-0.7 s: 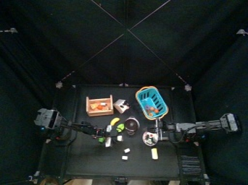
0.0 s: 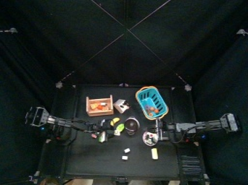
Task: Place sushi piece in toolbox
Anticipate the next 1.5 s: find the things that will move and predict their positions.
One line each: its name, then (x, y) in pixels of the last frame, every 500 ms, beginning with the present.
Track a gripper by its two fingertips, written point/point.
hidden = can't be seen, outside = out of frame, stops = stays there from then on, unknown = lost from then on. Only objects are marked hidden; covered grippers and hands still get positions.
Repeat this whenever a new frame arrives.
white sushi piece: (117, 133) (108, 109) (106, 105) (106, 105)
robot's left gripper: (117, 129)/(117, 136) (108, 107)/(110, 113) (106, 103)/(109, 108) (106, 104)/(110, 110)

